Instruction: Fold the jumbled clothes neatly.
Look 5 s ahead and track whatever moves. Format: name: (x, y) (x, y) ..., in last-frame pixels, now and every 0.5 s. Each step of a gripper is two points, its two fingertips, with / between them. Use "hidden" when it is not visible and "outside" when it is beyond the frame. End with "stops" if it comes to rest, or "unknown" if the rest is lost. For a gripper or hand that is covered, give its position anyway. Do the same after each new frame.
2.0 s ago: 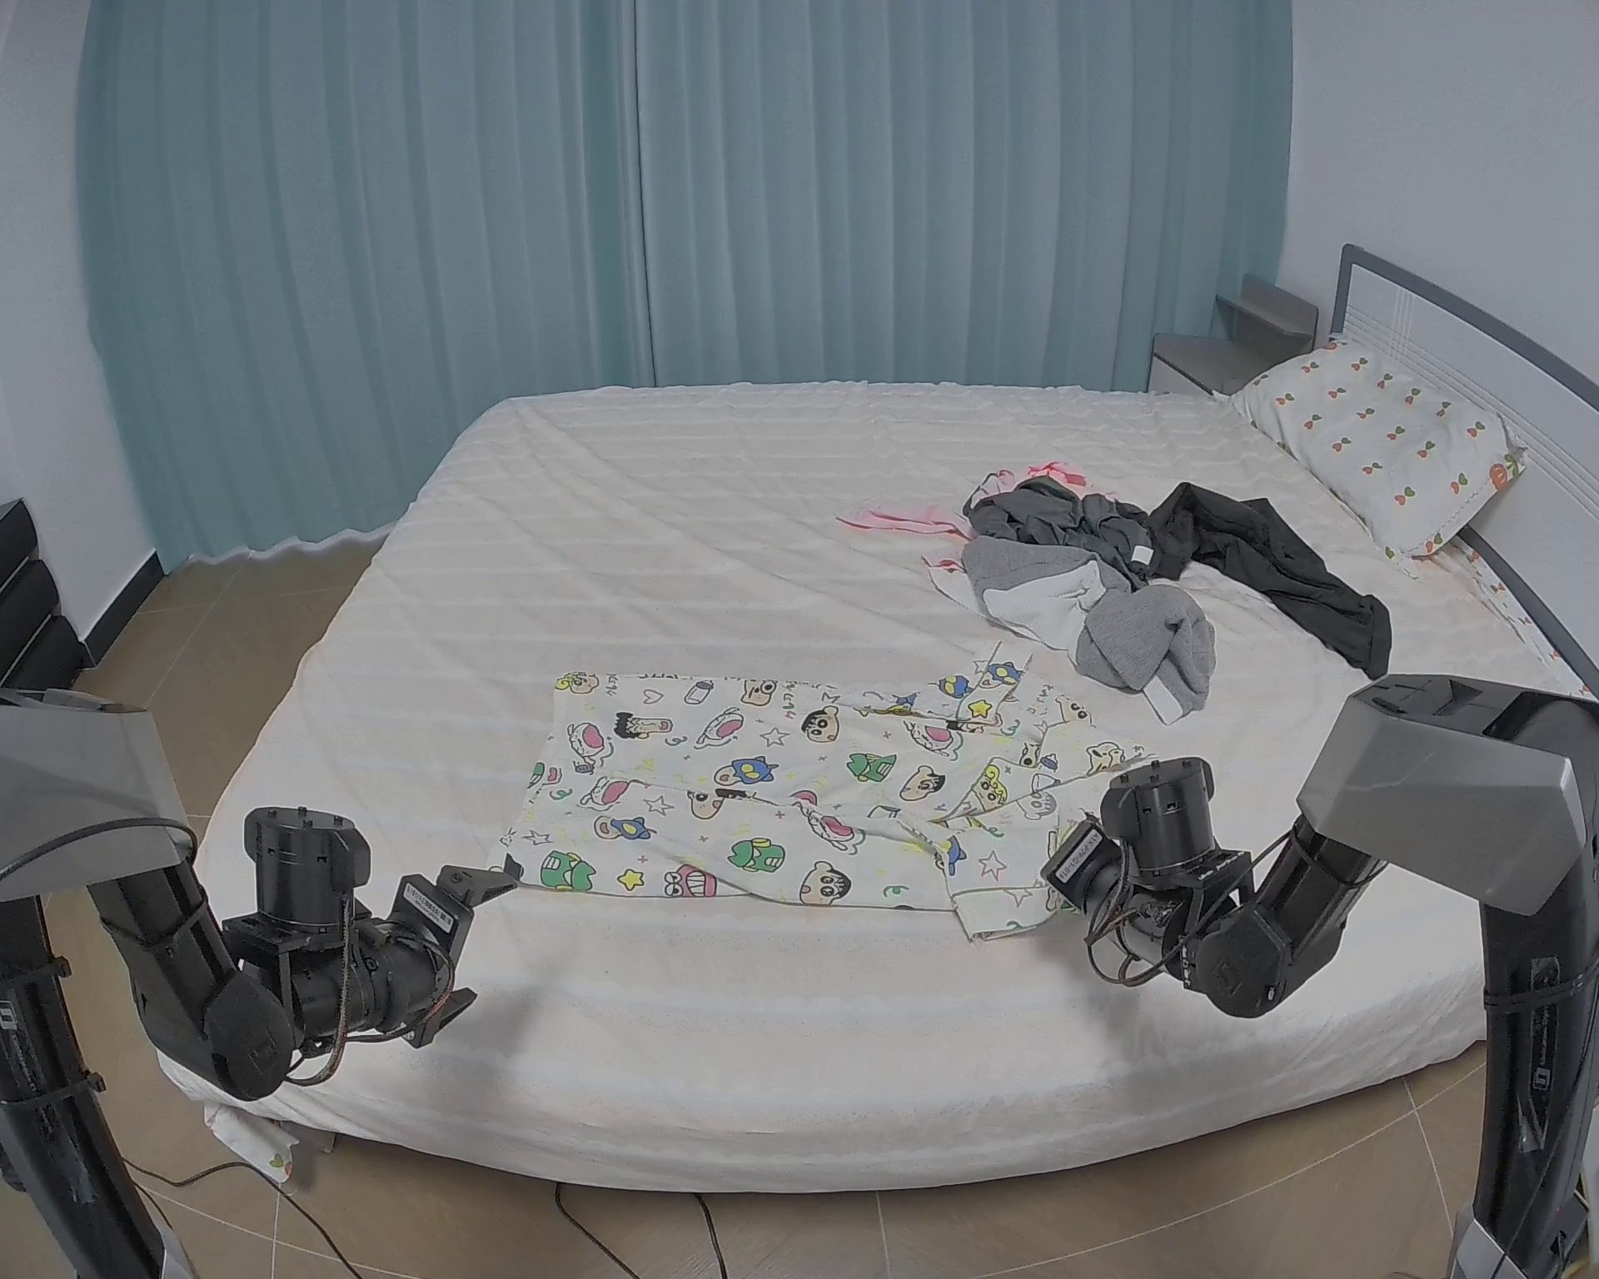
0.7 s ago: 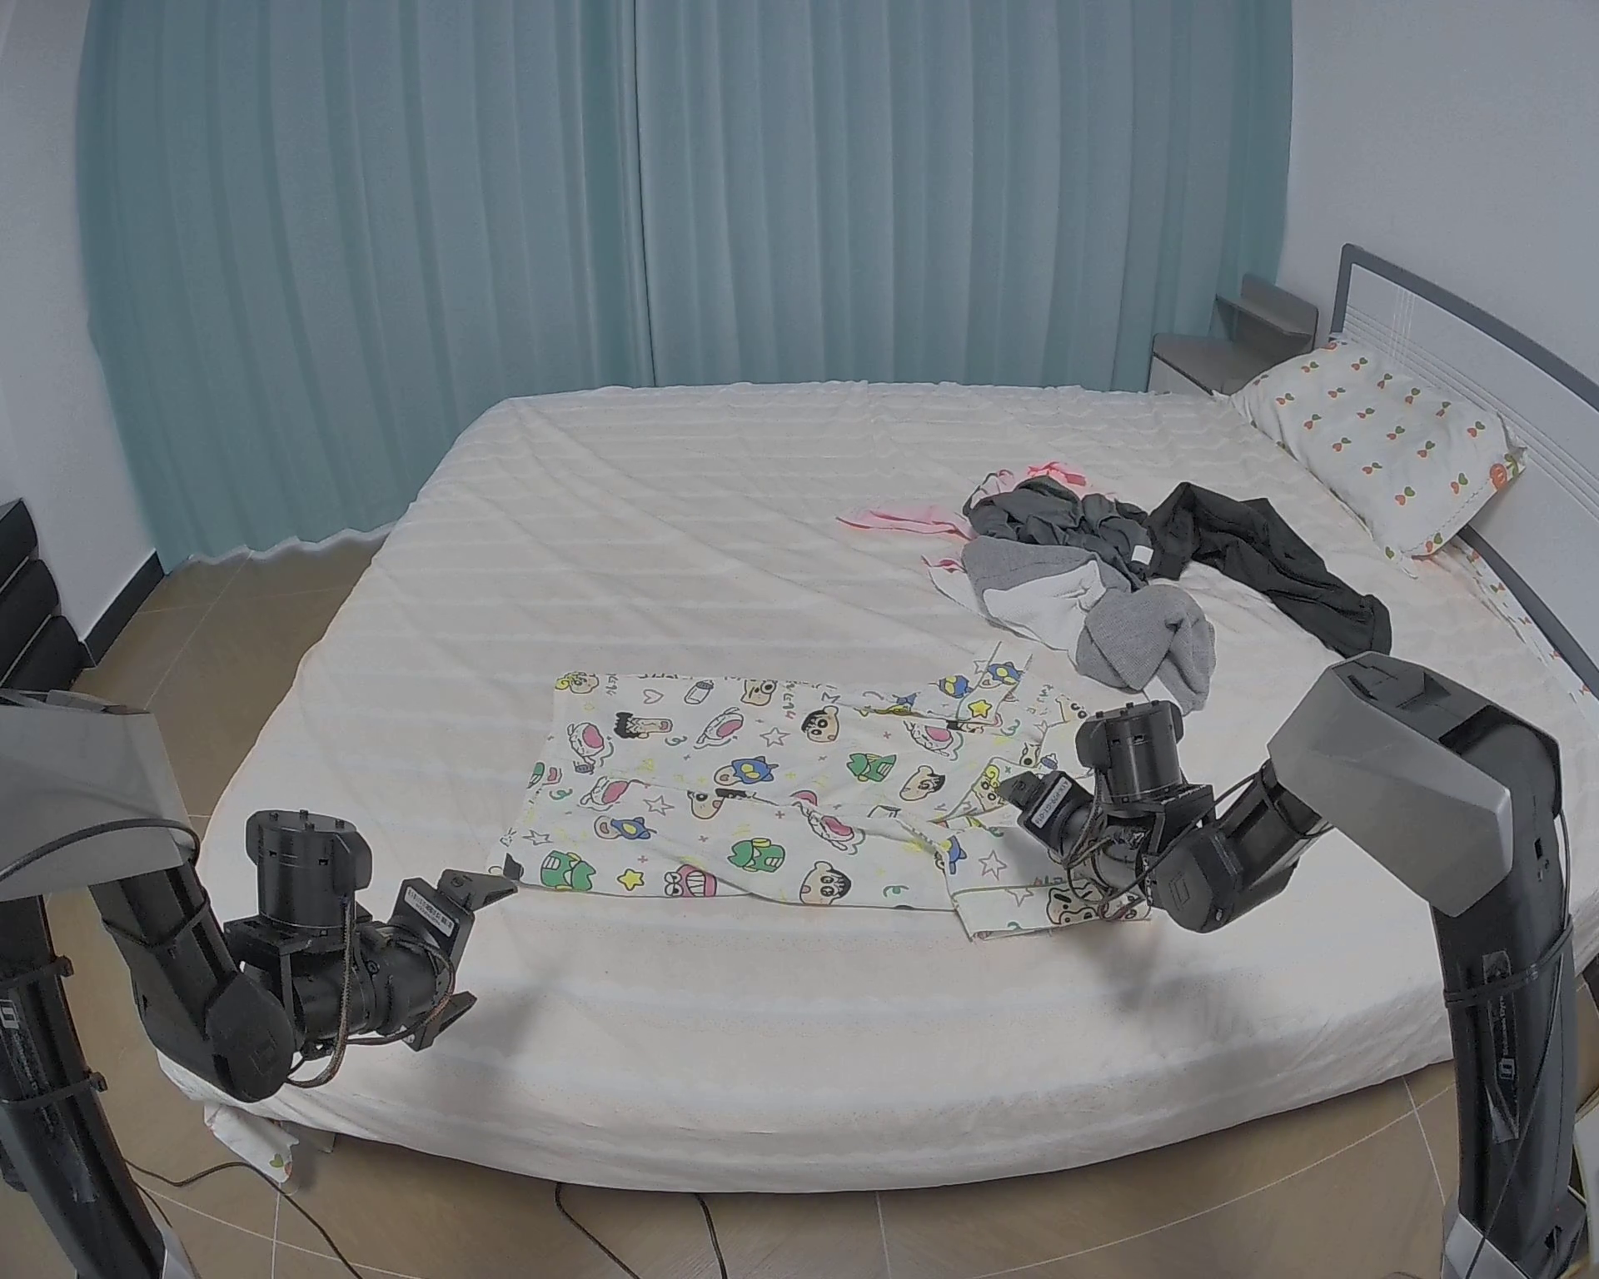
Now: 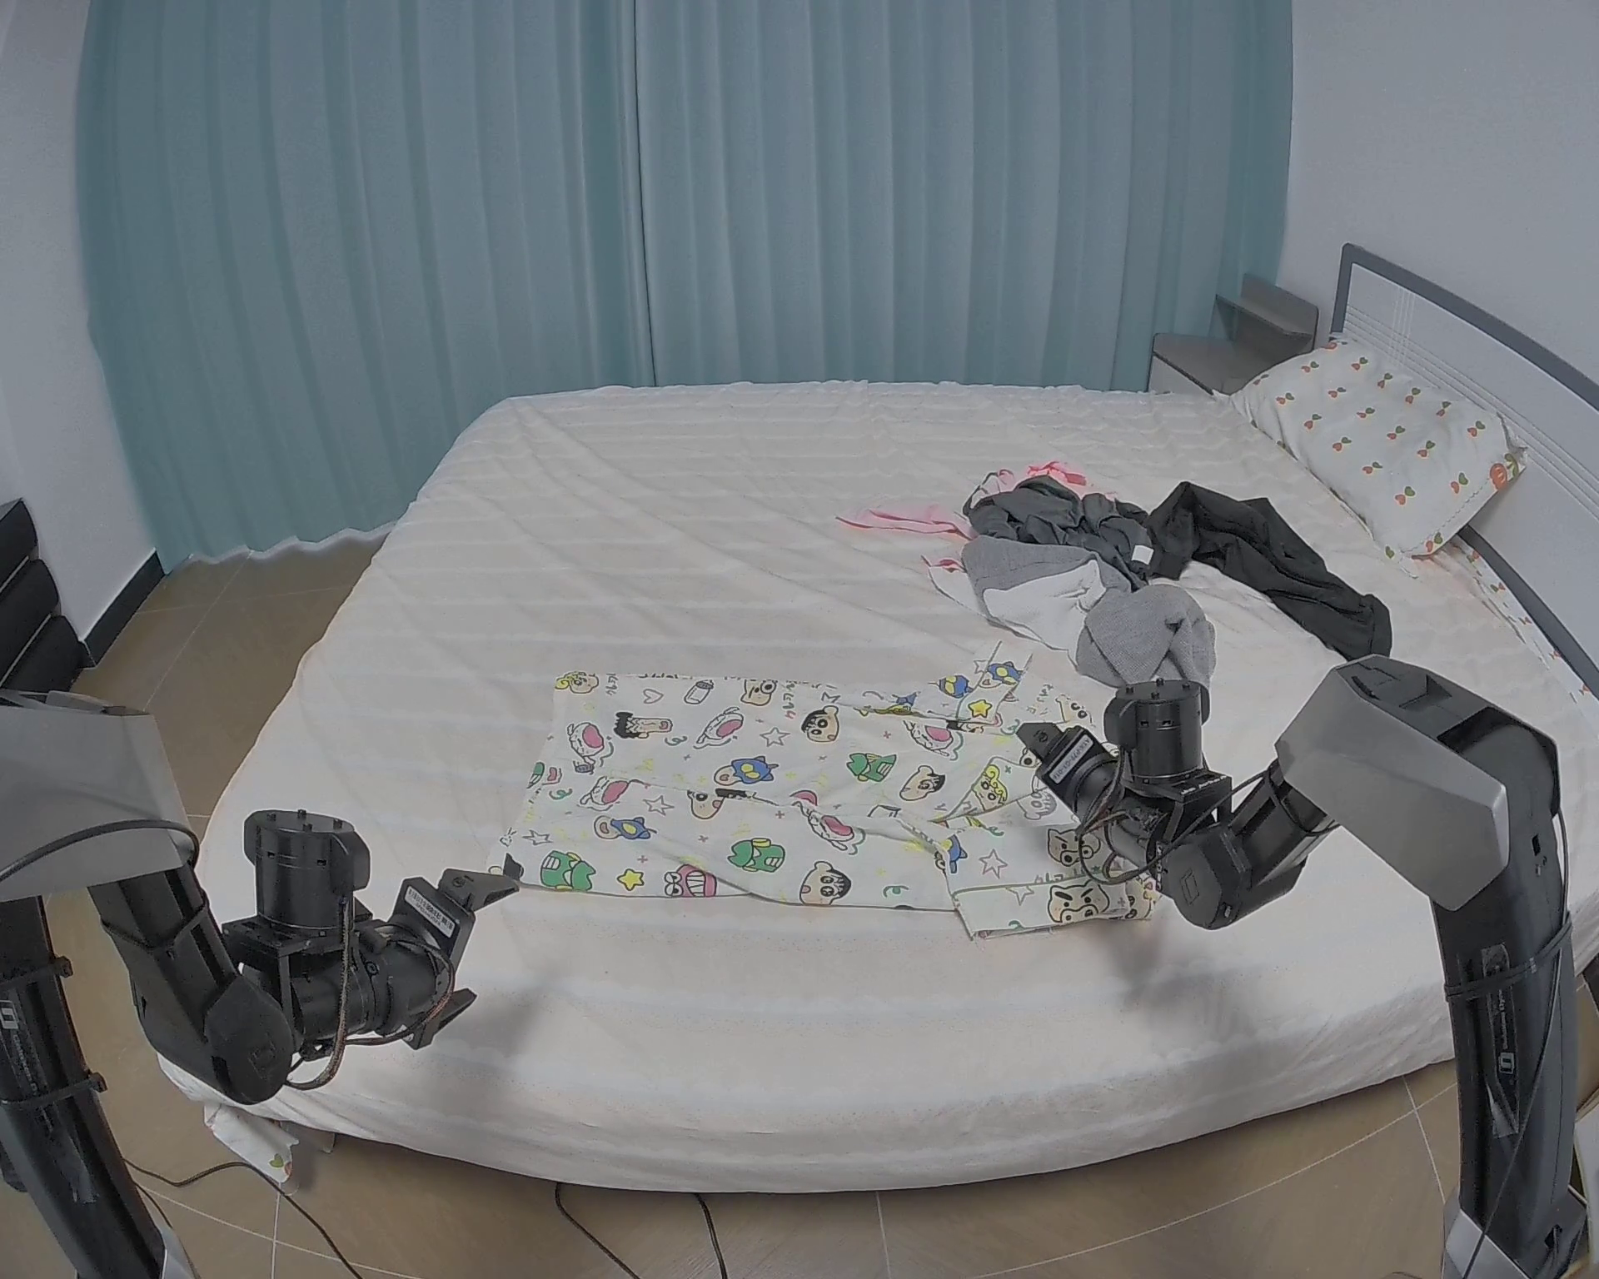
white cartoon-print shirt: (837, 797) (837, 807) (835, 875) (828, 897) (824, 894) (824, 894) (824, 894) (824, 894) (830, 892) (879, 898) (900, 924)
robot's left gripper: (471, 989)/(512, 887) (469, 982)/(509, 881) (468, 996)/(509, 896) (469, 986)/(508, 887) (471, 985)/(510, 886) (466, 985)/(505, 886) (467, 986)/(506, 888) (467, 972)/(503, 873) (451, 964)/(485, 865) (453, 964)/(489, 866) (485, 971)/(539, 885)
robot's right gripper: (1021, 734)/(1088, 802) (976, 772)/(1051, 836) (938, 807)/(1019, 867) (858, 918)/(953, 963) (816, 935)/(915, 976) (821, 896)/(920, 937) (812, 859)/(909, 899) (859, 839)/(956, 885) (903, 823)/(994, 874) stops

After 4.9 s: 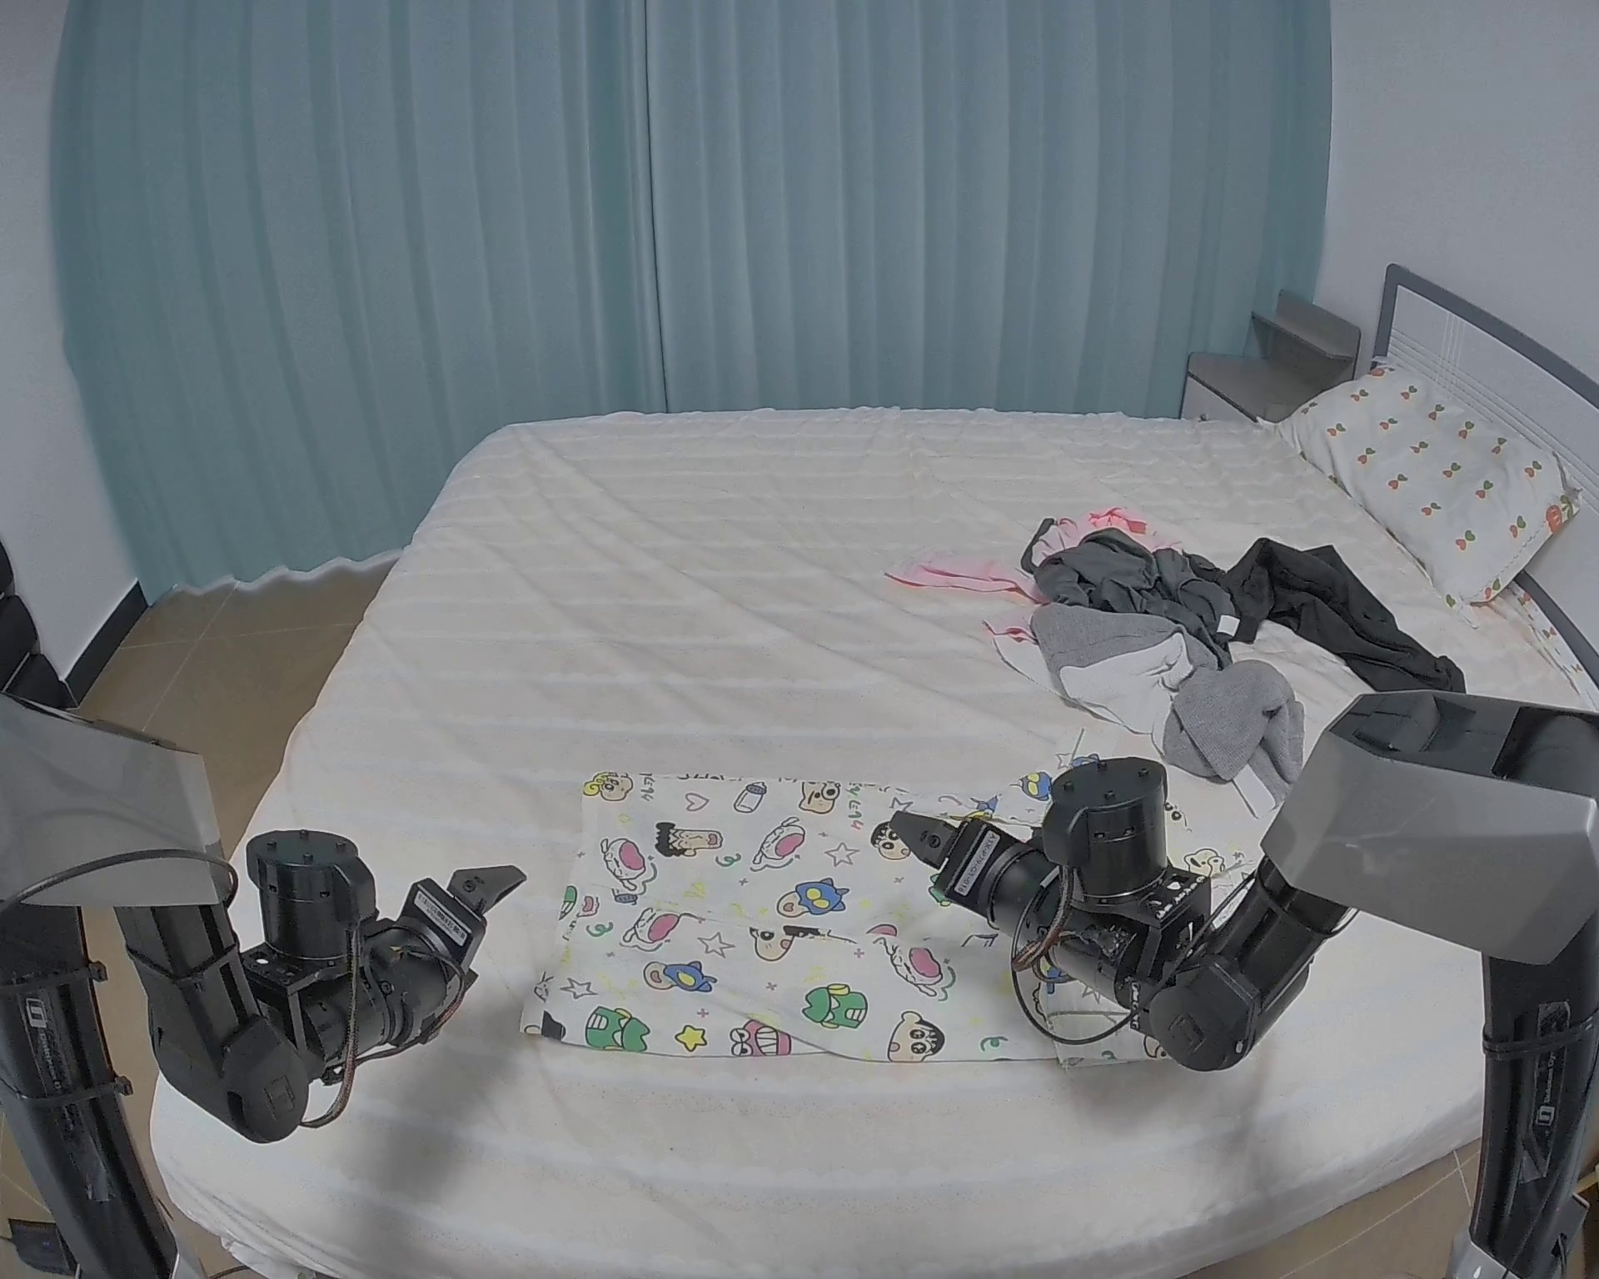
robot's left gripper: (477, 974)/(525, 883) (513, 932)/(599, 895) (545, 922)/(629, 914) (576, 939)/(659, 933) (573, 945)/(657, 943) (571, 950)/(653, 950) (596, 949)/(600, 949) (572, 973)/(576, 973) (562, 995)/(566, 996) (562, 1005)/(566, 1005) (563, 1012)/(567, 1012)
robot's right gripper: (904, 817)/(995, 869) (904, 817)/(995, 869) (904, 830)/(996, 880) (903, 833)/(995, 883) (903, 839)/(995, 887) (902, 841)/(995, 889) (902, 844)/(995, 892) (902, 845)/(995, 893) (915, 840)/(1008, 886) (1069, 902)/(1159, 900) (1159, 974)/(1230, 956)

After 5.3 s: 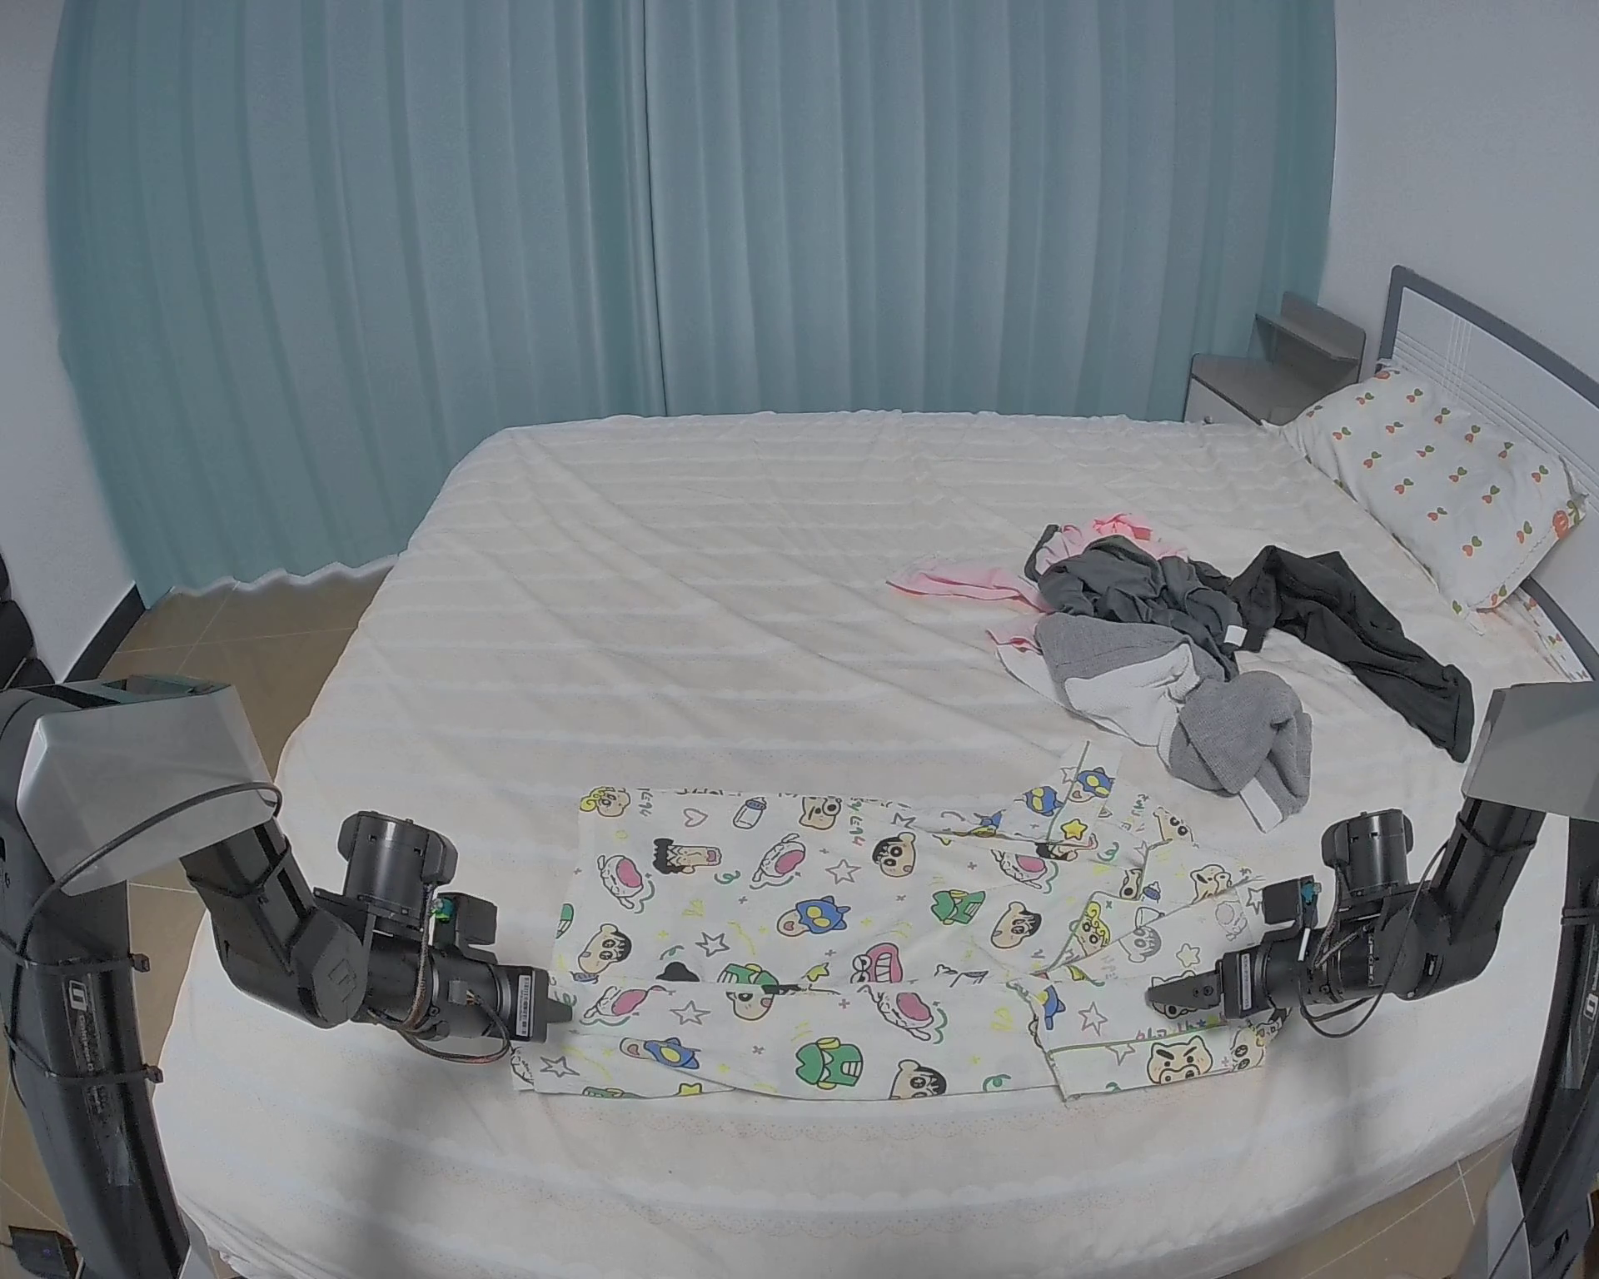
robot's left gripper: (564, 1015)/(568, 1015) (565, 1015)/(569, 1015) (565, 1020)/(569, 1020) (567, 1006)/(571, 1007) (536, 1002)/(608, 1008) (525, 965)/(613, 931) (539, 943)/(626, 906) (545, 873)/(634, 840) (554, 860)/(643, 840) (568, 870)/(657, 852) (610, 846)/(615, 845)
robot's right gripper: (1150, 993)/(1220, 974) (1170, 988)/(1177, 986) (1174, 948)/(1177, 948) (1172, 929)/(1174, 928) (1154, 940)/(1193, 937) (1150, 917)/(1214, 911) (1153, 896)/(1219, 889) (1150, 894)/(1215, 887) (1144, 898)/(1210, 891) (1141, 901)/(1207, 893) (1144, 856)/(1212, 861)

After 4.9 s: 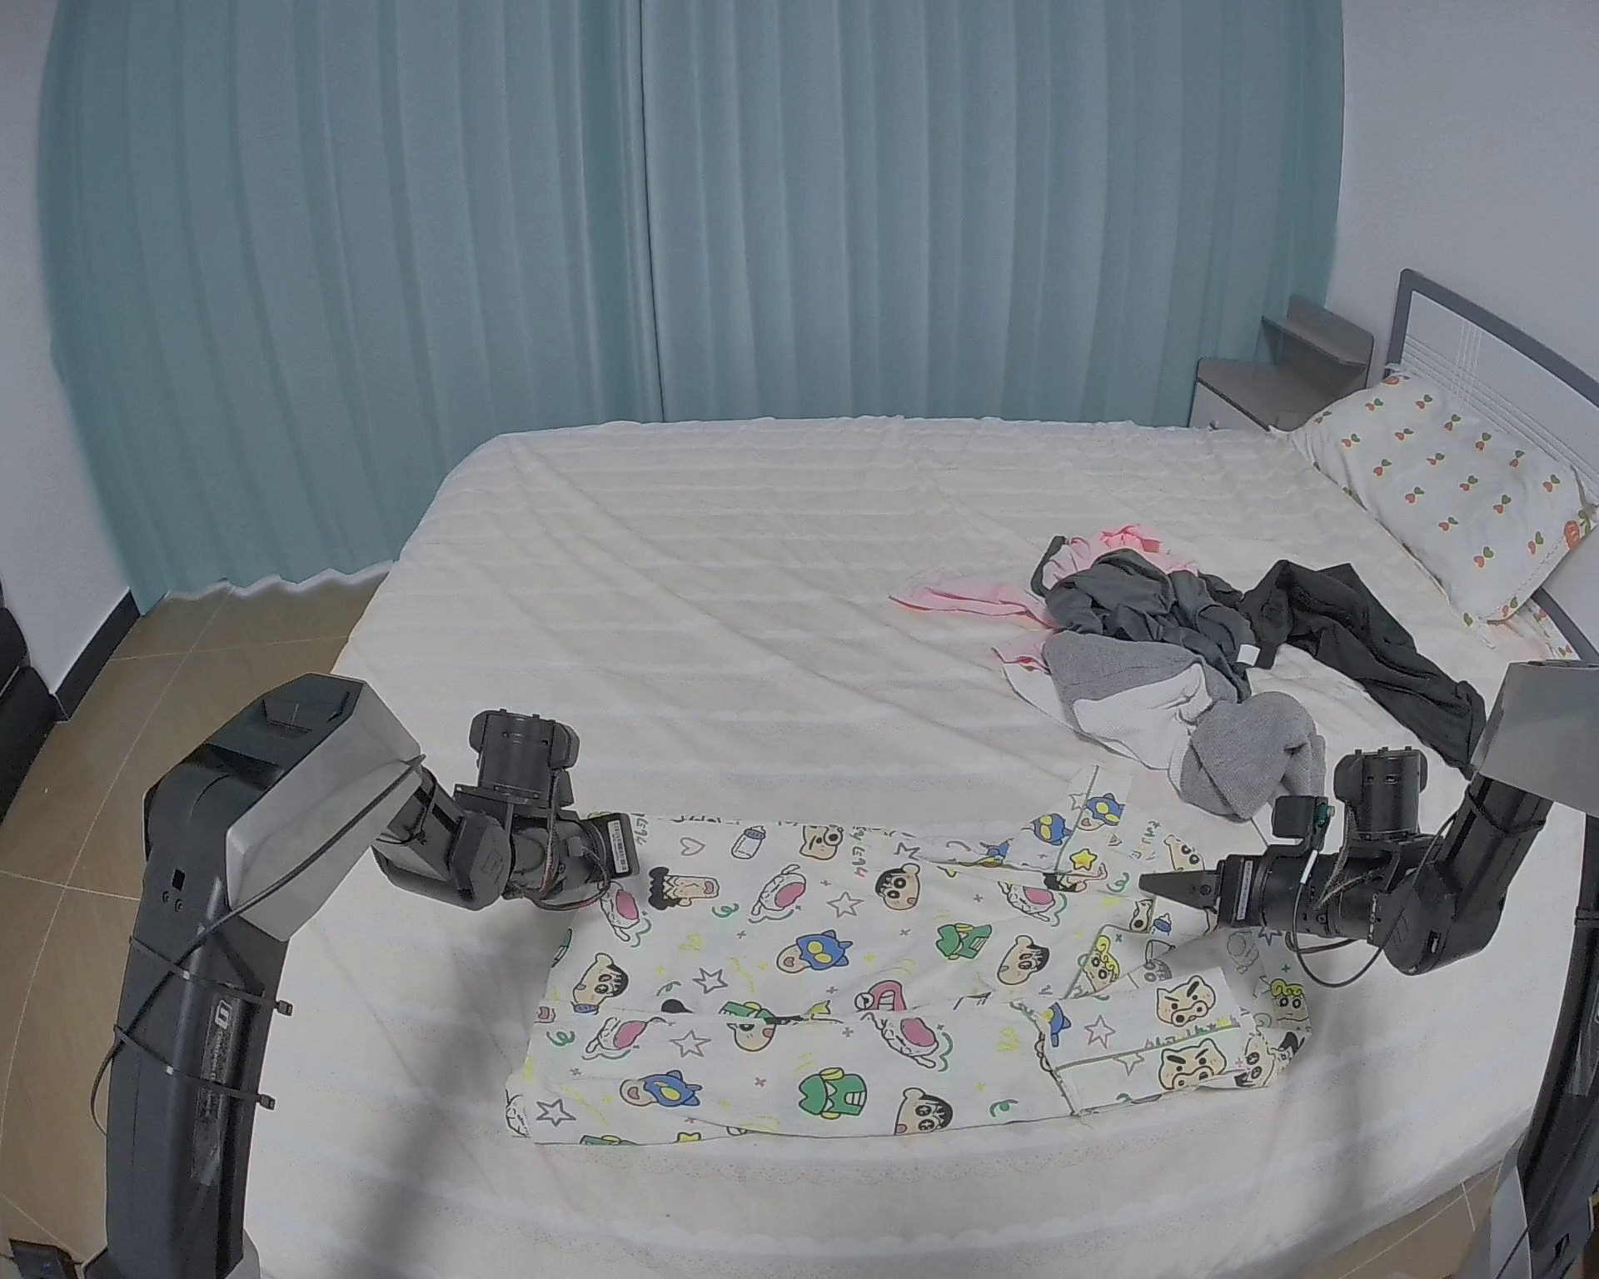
robot's left gripper: (611, 854)/(619, 853) (600, 841)/(605, 839) (594, 847)/(599, 846) (594, 853)/(599, 852) (592, 859)/(597, 858) (589, 862)/(594, 861) (588, 863)/(593, 862) (586, 865)/(591, 864) stops
robot's right gripper: (1143, 871)/(1210, 873) (1130, 844)/(1199, 854) (1065, 792)/(1130, 825) (1025, 846)/(1098, 877) (1003, 747)/(1069, 796) (1005, 632)/(1059, 689) (1030, 781)/(1097, 827) (1016, 828)/(1090, 871) (990, 730)/(1051, 788) (1005, 667)/(1057, 726) (1041, 658)/(1093, 718)

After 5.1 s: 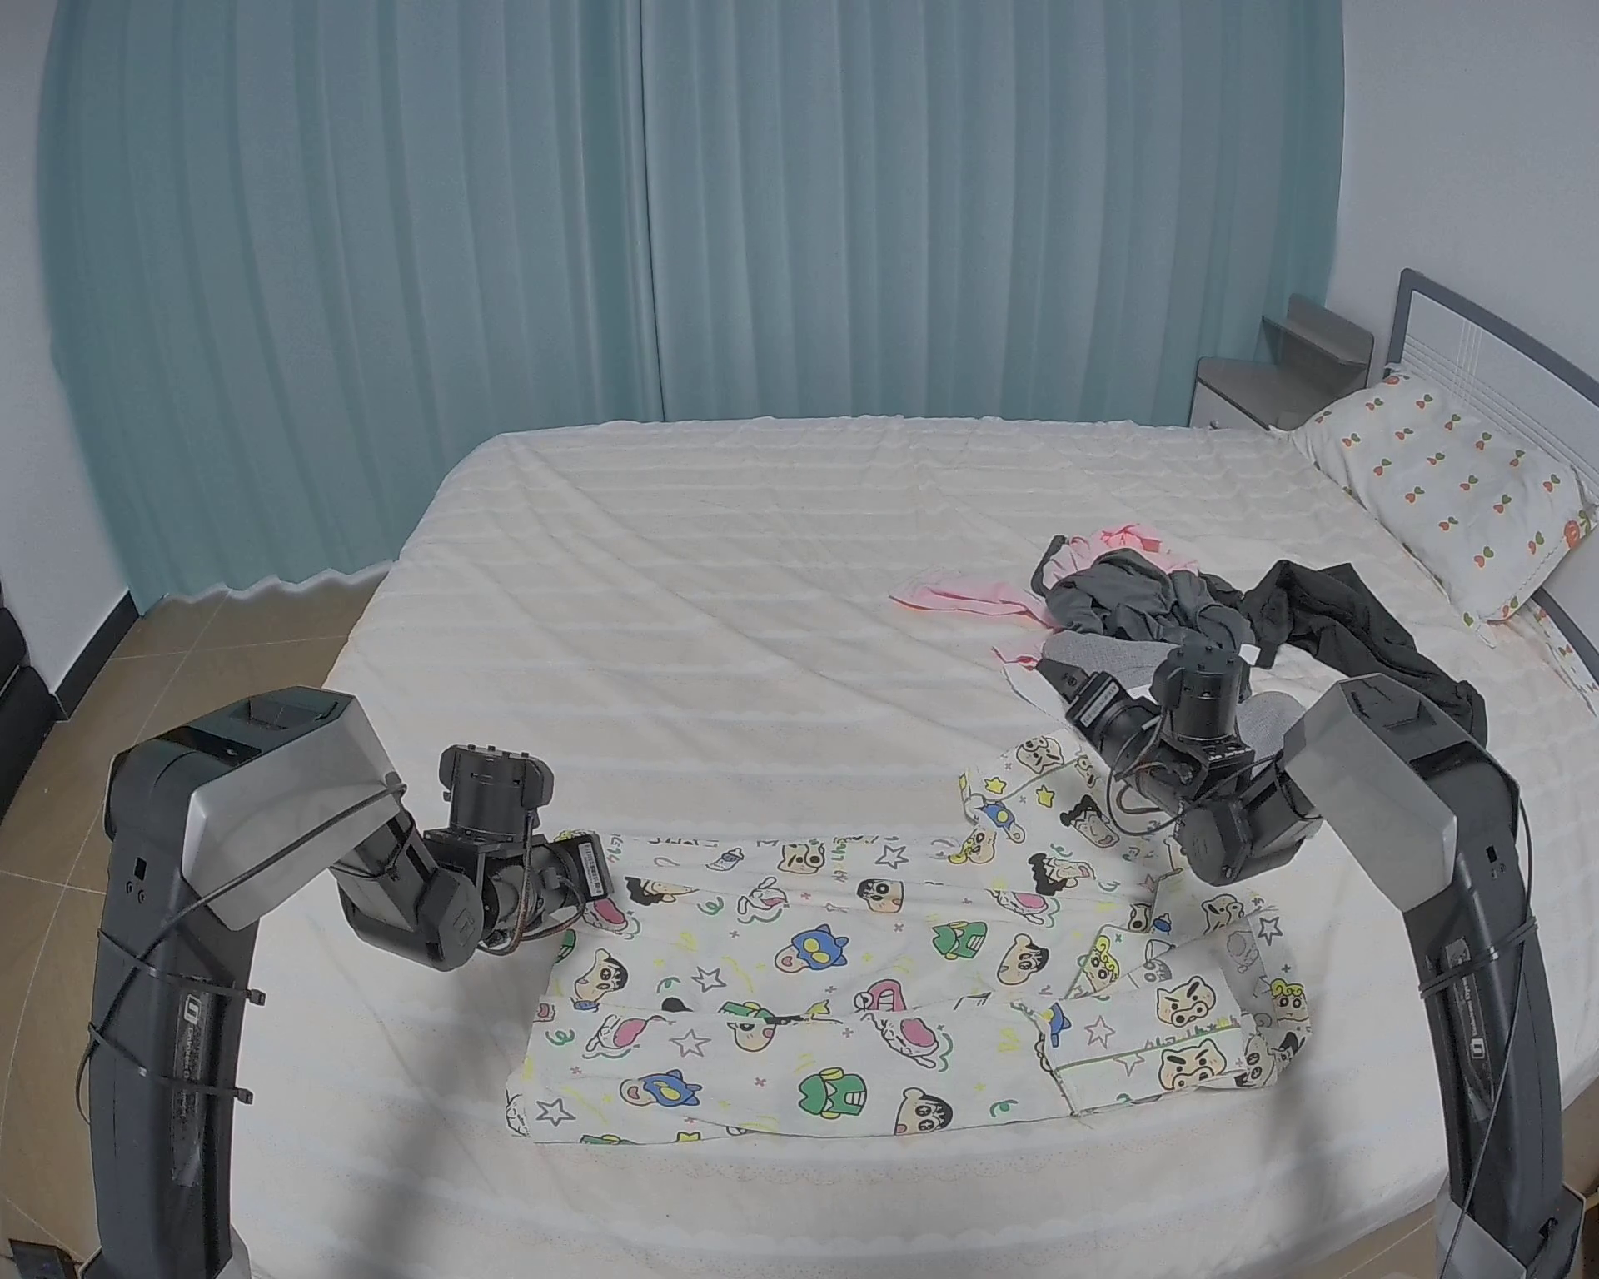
robot's left gripper: (574, 867)/(579, 866) (577, 863)/(582, 862) (579, 863)/(584, 862) (579, 864)/(584, 863) (584, 859)/(589, 858) (580, 840)/(585, 839) (550, 860)/(626, 845) (555, 844)/(649, 824) (603, 852)/(609, 850) (591, 799)/(595, 798) (580, 769)/(584, 768)
robot's right gripper: (1051, 679)/(1107, 735) (1111, 761)/(1182, 790) (1089, 799)/(1162, 819) (1098, 814)/(1126, 820) (1133, 804)/(1136, 804) (1139, 782)/(1142, 782) (1133, 796)/(1135, 797) (1123, 798)/(1126, 799) (1123, 798)/(1126, 799) (1130, 771)/(1133, 772) (1147, 752)/(1149, 754)

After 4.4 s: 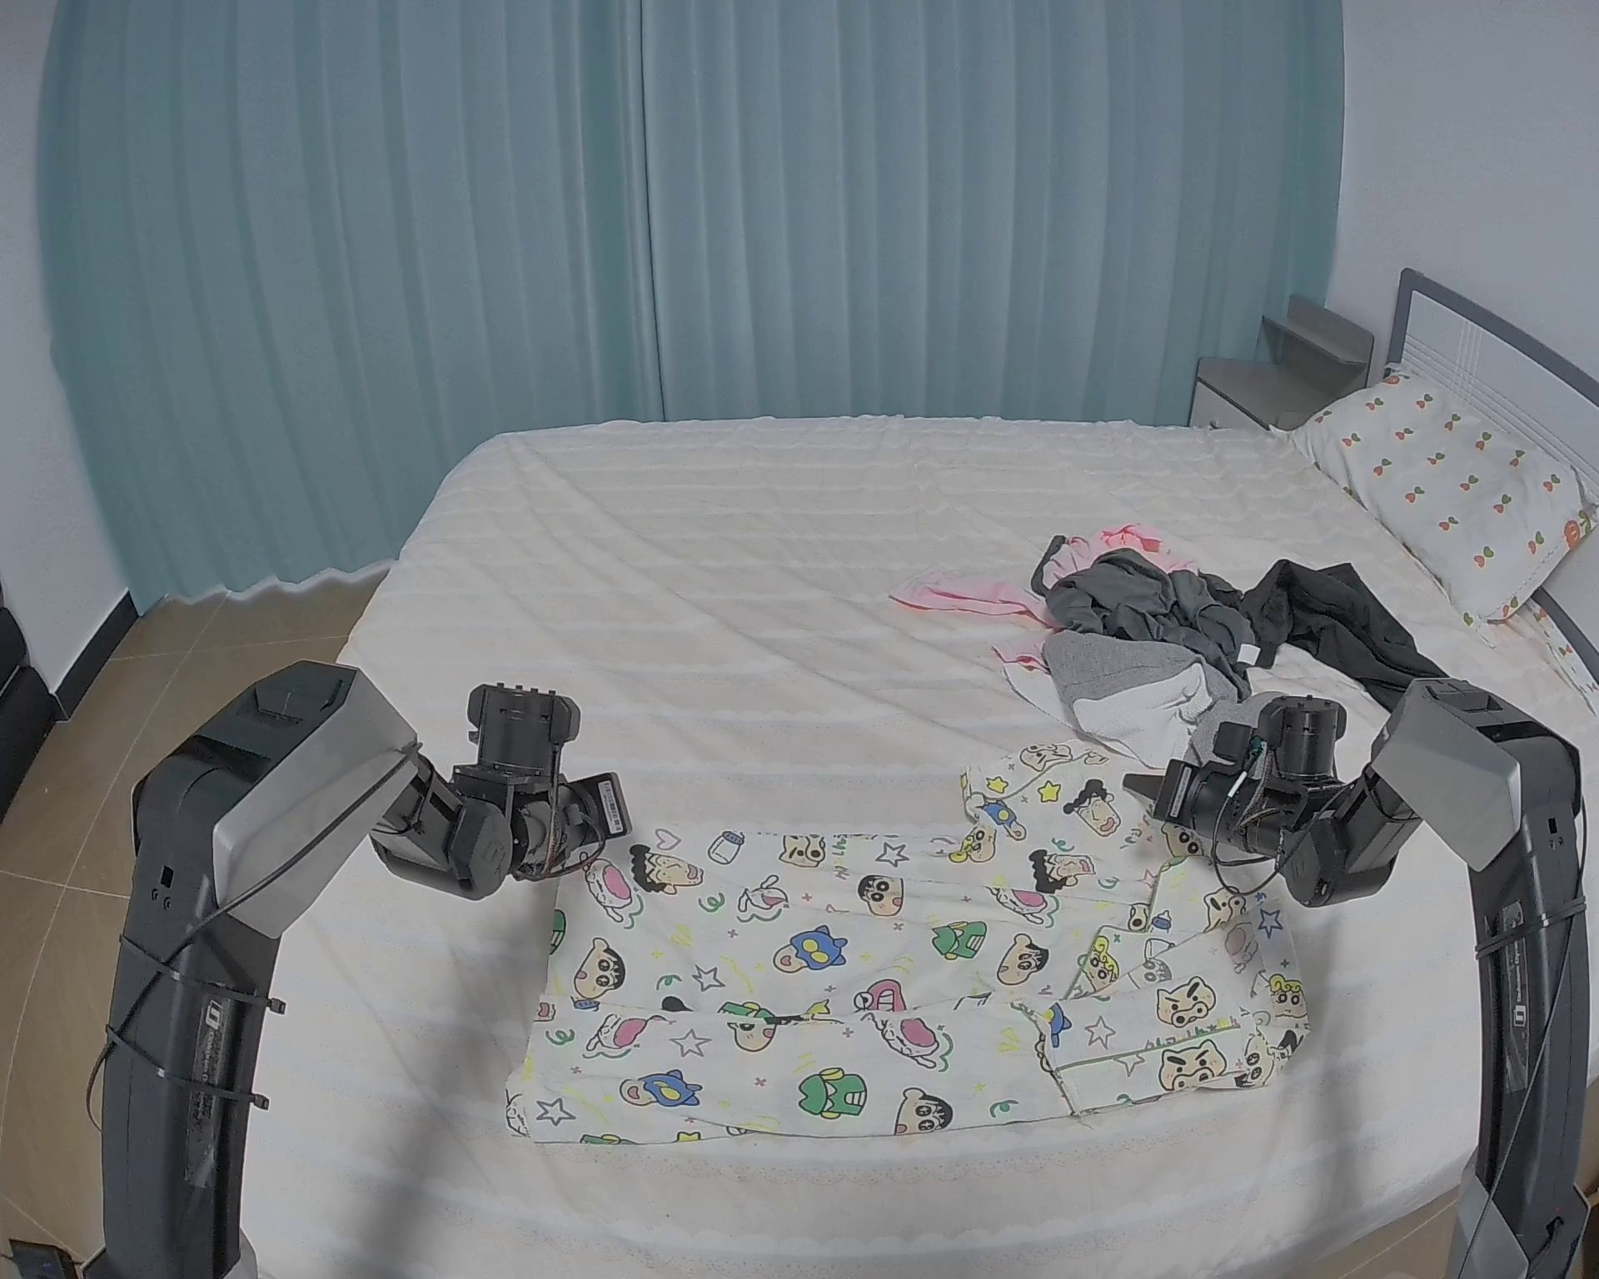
robot's left gripper: (593, 807)/(597, 806) (582, 769)/(586, 767) (573, 756)/(577, 755) (565, 734)/(569, 733) (567, 727)/(571, 725) (570, 749)/(574, 748) (571, 755)/(575, 753) (574, 758)/(578, 756) (569, 760)/(573, 759) (561, 755)/(565, 754) (549, 785)/(553, 784)
robot's right gripper: (1128, 777)/(1131, 778) (1142, 756)/(1145, 757) (1160, 737)/(1163, 738) (1165, 721)/(1168, 722) (1160, 745)/(1162, 747) (1107, 772)/(1164, 792) (1068, 796)/(1130, 809) (1116, 792)/(1119, 793) (1148, 757)/(1151, 757) (1160, 750)/(1163, 751) (1184, 792)/(1186, 793)

